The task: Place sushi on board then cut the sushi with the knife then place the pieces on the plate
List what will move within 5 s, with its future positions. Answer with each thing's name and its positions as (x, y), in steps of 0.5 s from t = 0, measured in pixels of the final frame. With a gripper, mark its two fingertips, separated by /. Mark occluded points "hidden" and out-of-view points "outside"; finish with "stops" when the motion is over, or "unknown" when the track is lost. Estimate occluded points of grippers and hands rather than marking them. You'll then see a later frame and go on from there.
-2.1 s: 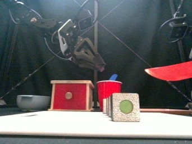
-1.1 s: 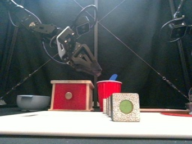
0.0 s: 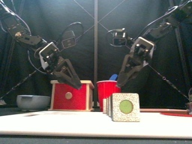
sushi piece with red centre: (110, 106) (110, 106) (110, 106) (123, 93) (137, 96) (139, 106) stops
sushi piece with green centre: (116, 106) (116, 106) (116, 106) (116, 106) (116, 106) (116, 106) (116, 106) (116, 106) (117, 104) (119, 102) (129, 103)
robot's left gripper: (82, 87)/(82, 84) (80, 89)/(80, 86) (79, 90)/(79, 88) stops
robot's right gripper: (117, 80)/(116, 85) (108, 92)/(109, 96) (107, 99)/(107, 101) (123, 83)/(123, 86) (133, 94)/(136, 95) (134, 103)/(138, 105) (125, 80)/(127, 86) (120, 81)/(119, 88) (113, 92)/(113, 98) (113, 99)/(113, 101) (137, 84)/(138, 87)

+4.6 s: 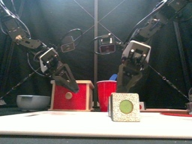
sushi piece with green centre: (120, 101) (131, 103) (142, 105) (154, 106) stops
sushi piece with red centre: (119, 107) (119, 107) (119, 107) (119, 107) (119, 107) (119, 107) (126, 96) (135, 81) (146, 87) (150, 101) (151, 106)
robot's right gripper: (117, 93)/(116, 96) (140, 86)/(141, 89) (147, 99)/(151, 101) (142, 93)/(146, 96) (122, 67)/(122, 78) (118, 78)/(117, 90) (119, 99)/(118, 107) (130, 75)/(131, 81) (148, 85)/(150, 87) (147, 104)/(151, 105) (142, 96)/(147, 97)

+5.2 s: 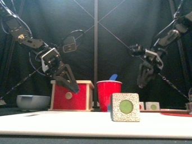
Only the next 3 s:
sushi piece with green centre: (125, 107) (125, 107) (125, 107) (125, 107) (144, 98) (161, 95) (171, 100)
robot's right gripper: (136, 81)/(140, 85) (138, 58)/(134, 72) (130, 75)/(123, 89) (122, 94)/(117, 102) (135, 81)/(133, 87) (160, 93)/(163, 95) (165, 98)/(169, 100)

